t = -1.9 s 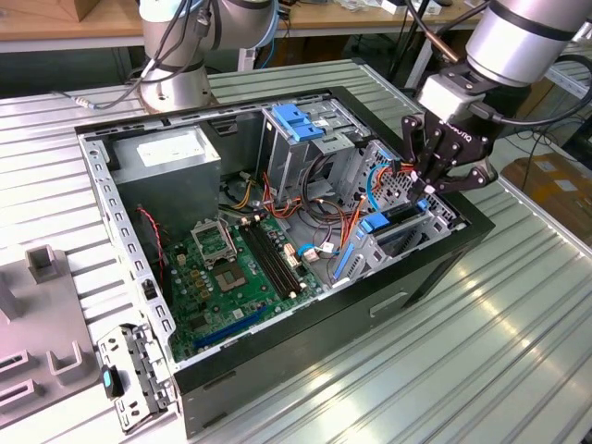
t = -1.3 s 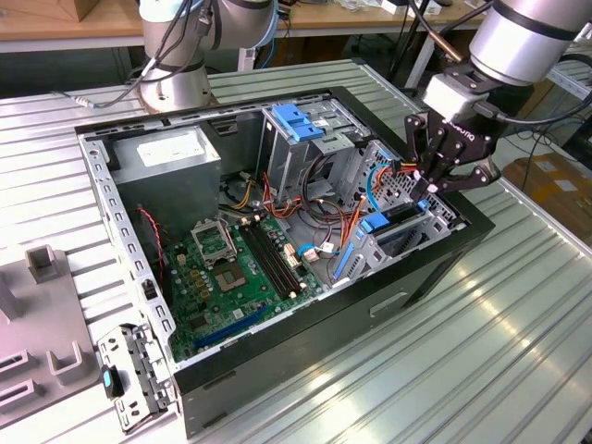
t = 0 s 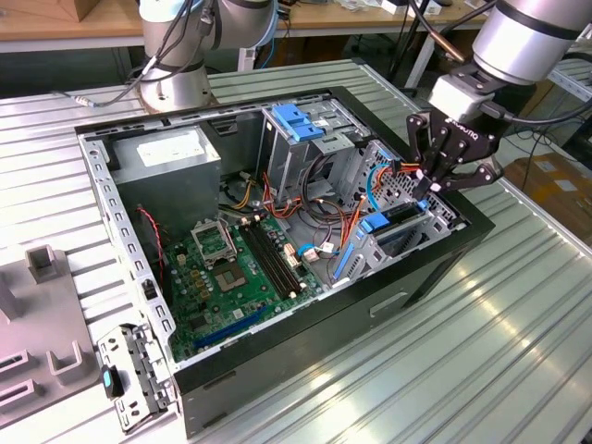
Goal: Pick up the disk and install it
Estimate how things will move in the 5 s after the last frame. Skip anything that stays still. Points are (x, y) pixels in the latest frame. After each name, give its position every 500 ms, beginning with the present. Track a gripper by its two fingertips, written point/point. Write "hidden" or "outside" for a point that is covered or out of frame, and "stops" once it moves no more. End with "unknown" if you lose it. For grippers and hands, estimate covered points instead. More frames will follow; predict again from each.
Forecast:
gripper: (422, 194)/(422, 194) (423, 193)/(423, 194) (424, 192)/(424, 193) (426, 191)/(426, 191) (436, 186)/(436, 186) (436, 186)/(437, 186) (437, 185)/(437, 185) (438, 183)/(438, 184) stops

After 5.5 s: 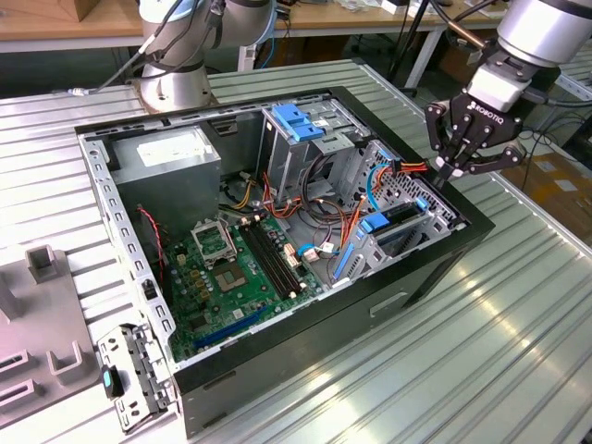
gripper: (441, 180)/(441, 180) (442, 180)/(442, 180) (443, 179)/(443, 180) (444, 178)/(445, 178) (441, 173)/(442, 173) (440, 171)/(440, 171) (440, 170)/(441, 171) (440, 170)/(441, 171) (435, 169)/(445, 173) stops

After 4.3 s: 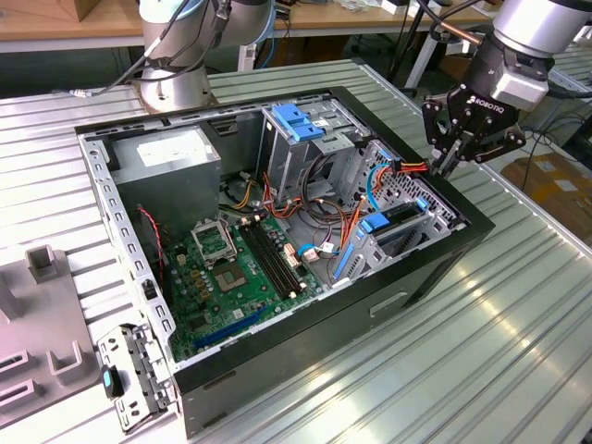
gripper: (435, 169)/(445, 173) (435, 169)/(445, 173) (435, 169)/(445, 173) (436, 169)/(445, 173) (436, 169)/(445, 172) (435, 168)/(444, 171) (428, 163)/(438, 165) stops

